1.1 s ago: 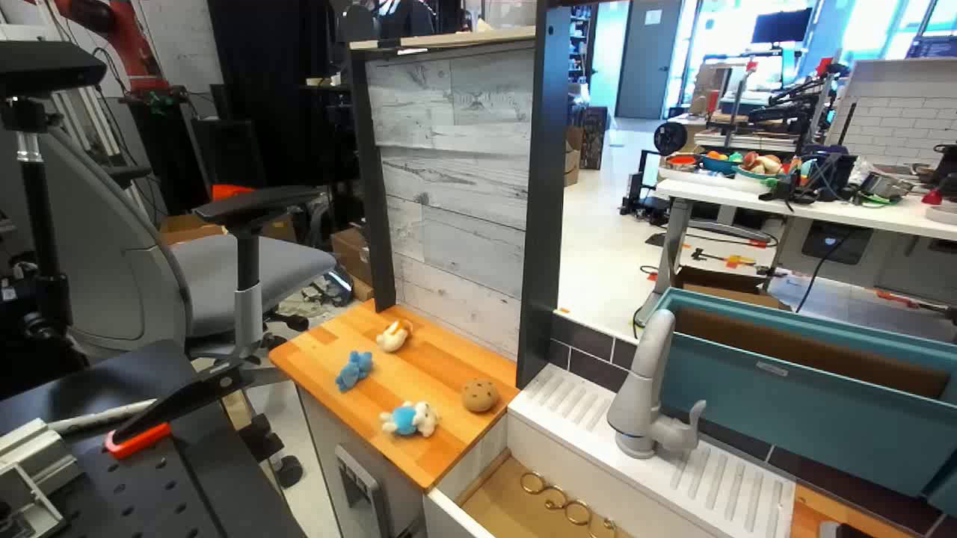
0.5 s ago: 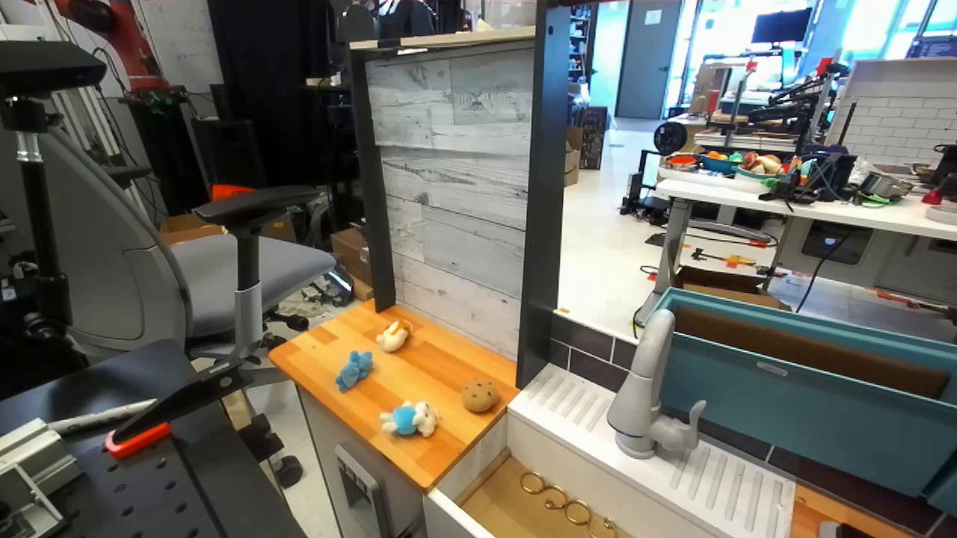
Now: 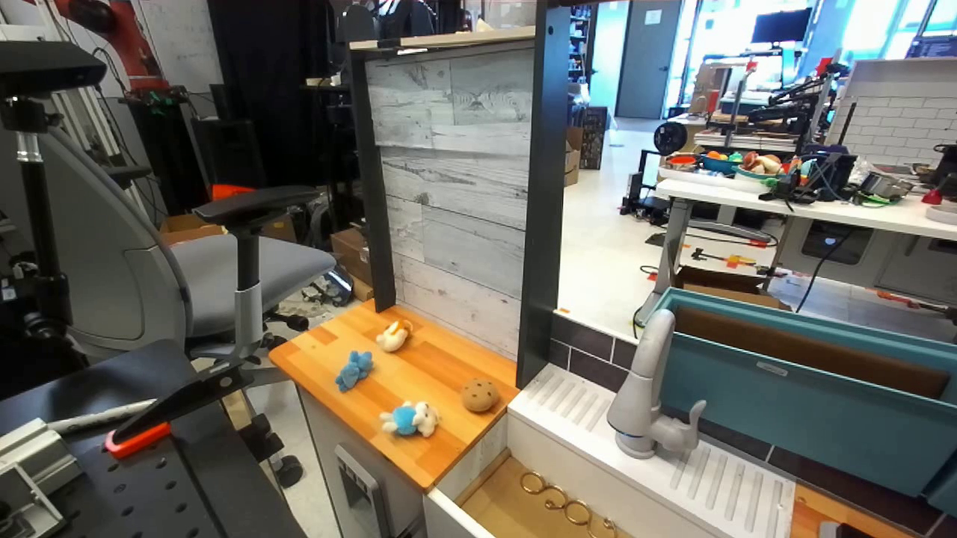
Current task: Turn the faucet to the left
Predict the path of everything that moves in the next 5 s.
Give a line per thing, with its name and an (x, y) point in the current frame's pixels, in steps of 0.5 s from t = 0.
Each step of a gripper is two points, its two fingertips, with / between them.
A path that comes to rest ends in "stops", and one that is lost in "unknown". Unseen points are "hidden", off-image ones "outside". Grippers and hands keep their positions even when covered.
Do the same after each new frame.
gray toy faucet: (649, 389) (649, 389) (649, 389) (649, 389) (649, 389) (649, 389) (649, 389) (647, 387) (643, 384) (633, 377) (632, 377)
black two-finger gripper: outside outside (575, 156)/(884, 127) (597, 271)/(799, 289) (613, 362)/(743, 414) (584, 382)/(687, 433) (572, 393)/(663, 440) (558, 397)/(642, 441) (546, 395)/(628, 437) (486, 360)/(561, 388) (441, 339)/(507, 354)

